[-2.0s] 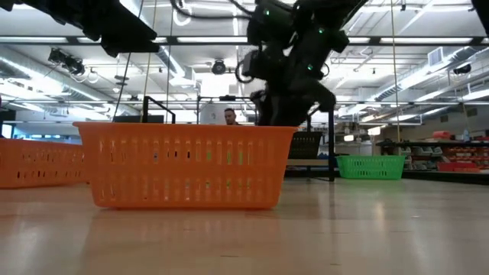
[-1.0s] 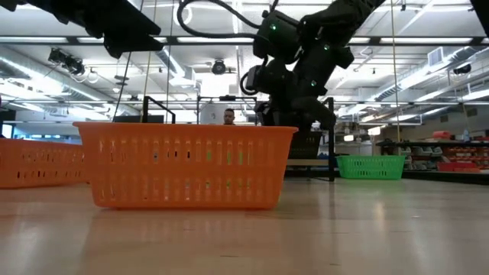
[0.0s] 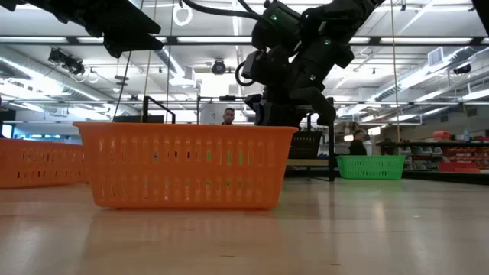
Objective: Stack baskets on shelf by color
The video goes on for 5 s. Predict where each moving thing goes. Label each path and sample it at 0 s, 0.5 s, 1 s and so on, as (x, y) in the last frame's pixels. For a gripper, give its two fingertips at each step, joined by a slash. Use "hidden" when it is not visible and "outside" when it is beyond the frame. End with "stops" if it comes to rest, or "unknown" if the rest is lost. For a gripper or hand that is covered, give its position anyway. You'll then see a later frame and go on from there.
green plastic basket: (238, 163) (223, 113) (233, 117) (234, 132) (234, 141) (234, 142) stops
robot's left gripper: (163, 46)/(160, 31) (163, 46)/(160, 30) (163, 46)/(160, 30) (165, 42)/(162, 25) (164, 41)/(162, 24) (164, 41)/(162, 24) (164, 41)/(162, 24) (164, 41)/(161, 24) (164, 41)/(161, 23) (164, 41)/(161, 23) (163, 38)/(158, 20)
robot's right gripper: (251, 153)/(250, 152) (217, 99)/(216, 99) (226, 107)/(226, 107) (230, 127)/(230, 127) (227, 128)/(227, 128) (227, 128)/(227, 128) (226, 128)/(227, 127) (214, 103)/(216, 102) (259, 58)/(262, 58) (320, 69)/(325, 69) (334, 102)/(341, 101)

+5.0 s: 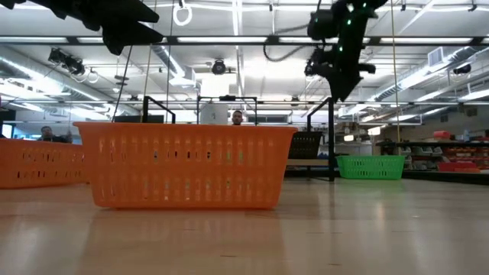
green plastic basket: (371, 167) (371, 167) (371, 167) (371, 167) (371, 167) (371, 167) (371, 167) (368, 166) (365, 166) (358, 165) (359, 167)
robot's right gripper: (334, 102)/(341, 101) (348, 131)/(355, 130) (359, 131)/(365, 128) (352, 127)/(360, 126) (364, 154)/(372, 153) (359, 154)/(367, 152) (354, 155)/(359, 153) (354, 163)/(358, 161) (377, 167)/(380, 166) (358, 148)/(361, 148) (368, 138)/(370, 138)

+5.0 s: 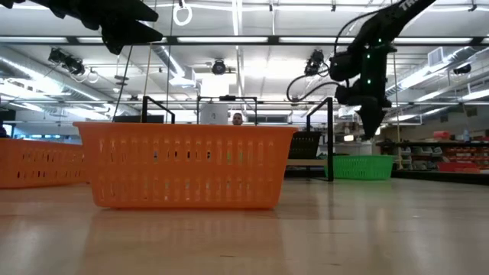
green plastic basket: (359, 167) (359, 167) (359, 167) (369, 164) (387, 162) (375, 137) (321, 114) (268, 90) (245, 86) (242, 95) (242, 101)
robot's right gripper: (368, 138)/(370, 138) (383, 139)/(382, 138) (386, 155)/(383, 153) (385, 165)/(381, 164) (389, 167)/(389, 167) (373, 124)/(373, 124) (317, 43)/(317, 43) (255, 65)/(255, 65) (242, 93)/(242, 93) (238, 90)/(238, 90) (237, 102)/(237, 102)

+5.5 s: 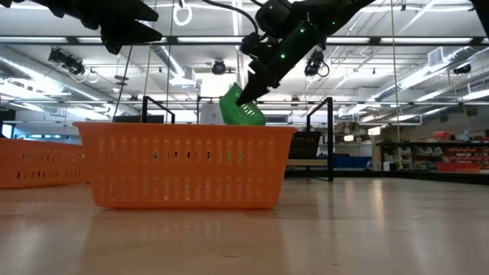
green plastic basket: (242, 107) (243, 108) (242, 105) (238, 106) (237, 115) (236, 123) (235, 131) hidden hidden hidden hidden
robot's left gripper: (162, 37)/(158, 18) (162, 37)/(158, 18) (162, 37)/(158, 18) (162, 35)/(157, 15) (162, 34)/(156, 14) (162, 34)/(156, 14) (160, 31)/(153, 10) (160, 31)/(153, 10) (157, 32)/(149, 11) (154, 28)/(144, 7) (154, 22)/(144, 1)
robot's right gripper: (237, 104)/(238, 104) (238, 104)/(239, 103) (237, 101)/(237, 101) (233, 100)/(233, 100) (229, 117)/(229, 117) (229, 121)/(229, 121) (226, 121)/(229, 121) (225, 119)/(228, 119) (234, 90)/(237, 92) (255, 69)/(255, 74) (263, 73)/(263, 80)

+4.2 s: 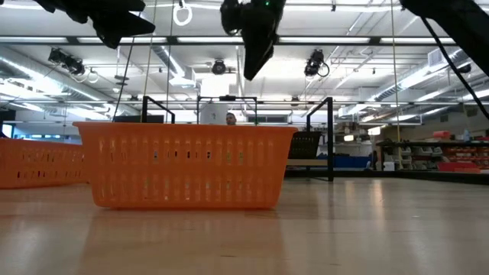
robot's left gripper: (154, 28)/(143, 7) (154, 28)/(144, 7) (154, 1)/outside (168, 11)/outside (93, 36)/(87, 15) outside outside outside outside outside (144, 23)/(144, 23)
robot's right gripper: (247, 77)/(249, 81) (260, 68)/(260, 75) (255, 62)/(256, 69) (278, 60)/(277, 68) (297, 94)/(293, 99) (291, 89)/(287, 91) (284, 87)/(282, 89) (285, 83)/(283, 88) (285, 83)/(283, 87) (287, 86)/(284, 90) (295, 102)/(292, 105)

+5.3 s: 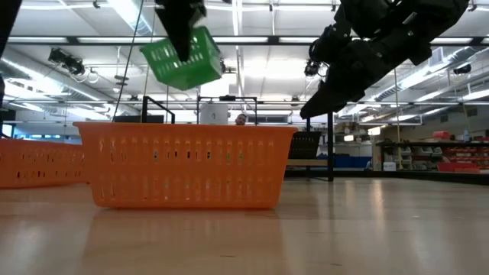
green plastic basket: (183, 59) (222, 82) (232, 103) hidden hidden hidden hidden hidden hidden hidden hidden
robot's left gripper: (185, 62)/(185, 62) (222, 85)/(222, 85) (234, 105)/(234, 105) (234, 127)/(234, 127) (230, 123)/(230, 123) (229, 121)/(229, 123) (204, 104)/(203, 102) (208, 65)/(205, 59) (249, 5)/outside outside outside
robot's right gripper: (302, 113)/(300, 117) (303, 112)/(301, 116) (305, 116)/(303, 120) (307, 116)/(305, 120) (308, 116)/(305, 120) (311, 120)/(308, 124) (311, 120)/(308, 124) (308, 113)/(305, 118) (308, 101)/(304, 109) stops

